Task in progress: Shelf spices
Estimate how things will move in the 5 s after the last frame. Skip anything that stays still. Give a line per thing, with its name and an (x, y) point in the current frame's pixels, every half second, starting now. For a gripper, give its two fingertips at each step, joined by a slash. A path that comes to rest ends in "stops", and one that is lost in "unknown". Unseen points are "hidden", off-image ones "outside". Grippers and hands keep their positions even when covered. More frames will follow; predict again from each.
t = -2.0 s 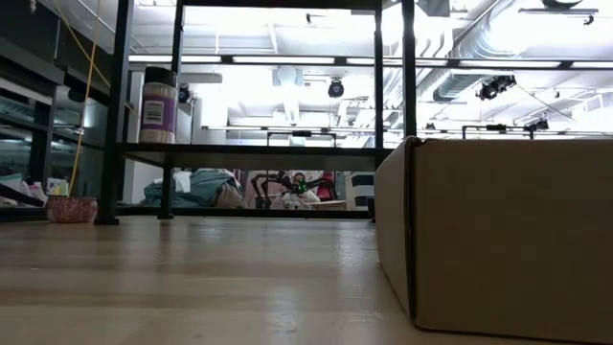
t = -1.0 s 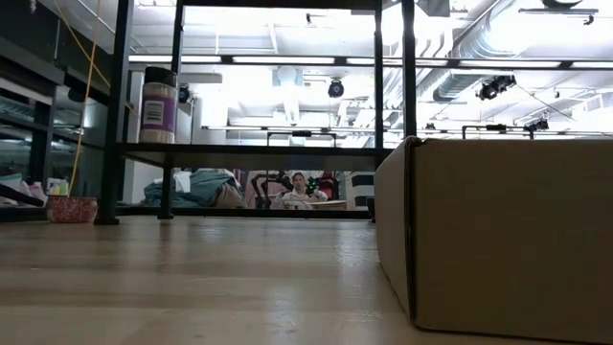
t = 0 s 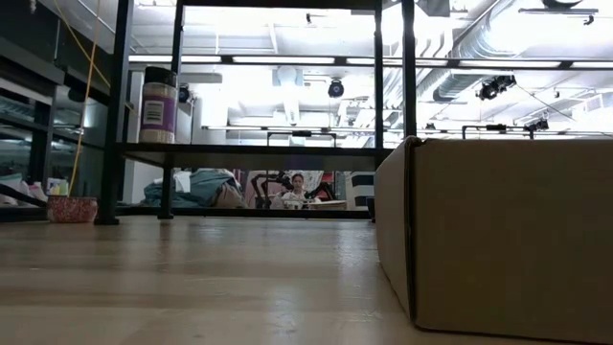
green-label spice jar: hidden (192, 40) (194, 73) (217, 101) (236, 73) (256, 45) (274, 27) (250, 40) (213, 94) (217, 94) (230, 105)
robot's left gripper: outside (179, 42)/(195, 17) (182, 71)/(201, 61) (202, 113)/(223, 105) (226, 35)/(249, 21) (236, 29)/(260, 11) (276, 28)/(300, 11) (235, 42)/(259, 33) (207, 97)/(229, 91) (209, 99)/(231, 96) (205, 101)/(237, 95)
robot's right gripper: outside outside outside outside/(297, 11) (284, 14)/(284, 15) (295, 32)/(295, 32) (293, 30)/(293, 30) (316, 40)/(316, 40) (335, 40)/(335, 40) stops

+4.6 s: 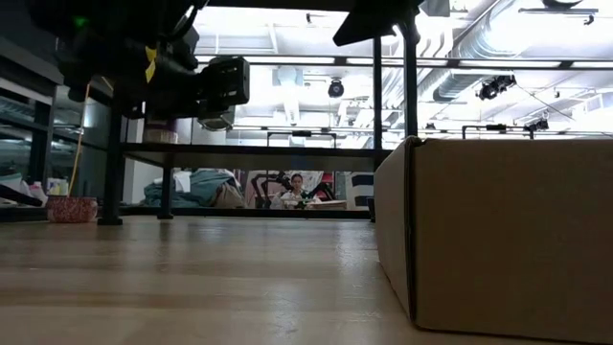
purple-label spice jar: (161, 106) (169, 108) (177, 110) stops
green-label spice jar: (217, 94) (233, 108) (248, 123) (261, 134) (261, 134) (262, 134) (263, 134) hidden hidden hidden hidden
robot's left gripper: (209, 100)/(231, 97) (203, 102)/(239, 94) (223, 114)/(256, 103) (260, 66)/(290, 54) (253, 102)/(283, 93) (251, 129)/(281, 116) (262, 128)/(280, 118) outside outside outside outside
robot's right gripper: (335, 43)/(335, 43) (335, 43)/(335, 43) (332, 38)/(332, 38) (332, 24)/(332, 24) outside outside outside outside outside outside outside

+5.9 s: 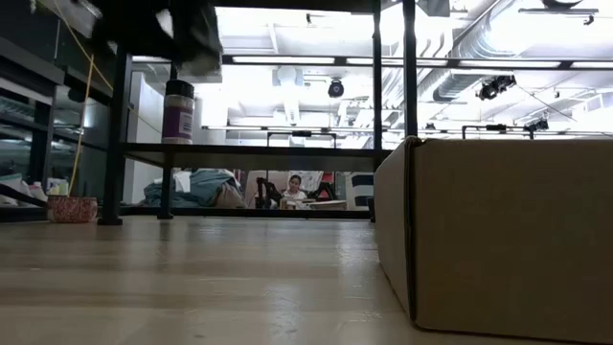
green-label spice jar: (198, 38) (213, 79) (215, 108) stops
robot's left gripper: (198, 48)/(218, 39) (207, 91)/(229, 86) (210, 119)/(232, 118) (209, 128)/(231, 127) (197, 128)/(242, 126) (174, 84)/(210, 80) outside outside outside outside outside
robot's right gripper: outside outside outside outside outside outside outside outside outside outside (488, 54)/(504, 93)

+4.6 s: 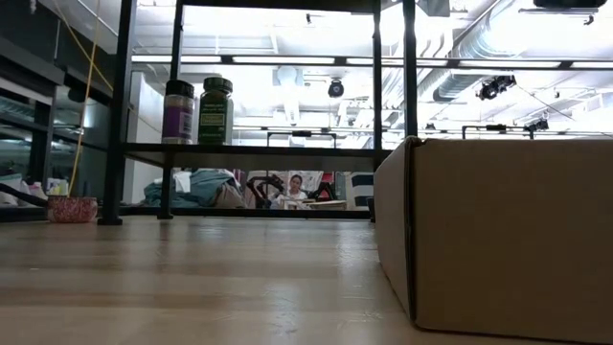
red spice tin: hidden hidden hidden hidden (428, 111) (299, 57) (298, 103) (297, 111) (296, 119) (295, 121) (288, 122)
robot's right gripper: outside (468, 81)/(494, 116) (469, 125)/(511, 144) (466, 186)/(512, 193) (407, 117)/(434, 134) (284, 48)/(306, 64) (284, 98)/(304, 108) (278, 95)/(311, 111) (304, 61)/(331, 70) (338, 106)/(338, 106) (303, 111)/(303, 111)

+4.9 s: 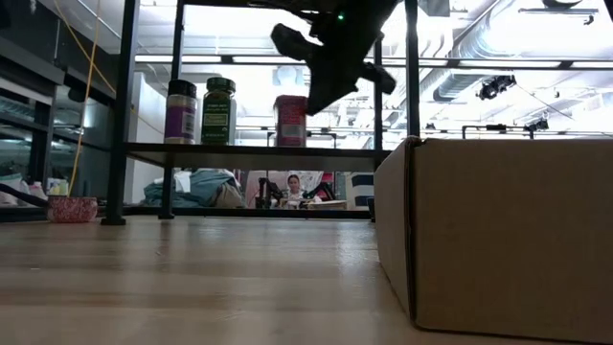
red spice tin: (291, 122) (274, 123) stops
dark green spice box: hidden hidden hidden hidden hidden (50, 10) (145, 5) (247, 2) (293, 2) (324, 0) hidden
robot's left gripper: outside outside outside outside outside outside (91, 42)/(81, 24) outside outside outside outside
robot's right gripper: (310, 113)/(310, 113) (295, 100)/(295, 100) (375, 19)/(375, 19) outside/(498, 7) outside outside outside/(522, 35) outside outside outside outside

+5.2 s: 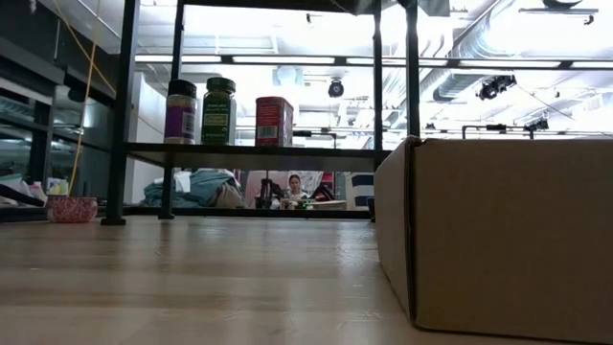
dark green spice box: hidden (381, 15) (335, 65) (330, 102) (338, 111) (334, 118) (326, 118) (321, 118) stops
robot's left gripper: outside outside (54, 83)/(54, 39) (24, 60)/outside (17, 50)/outside (17, 50)/outside (17, 50)/outside outside outside outside (4, 165)/(12, 111)
robot's right gripper: outside (376, 16)/(380, 40) (323, 78)/(337, 83) (320, 114)/(334, 117) (327, 124)/(341, 126) (313, 129)/(342, 134) (290, 126)/(327, 127) (293, 139)/(329, 135) (342, 155)/(374, 154) outside outside

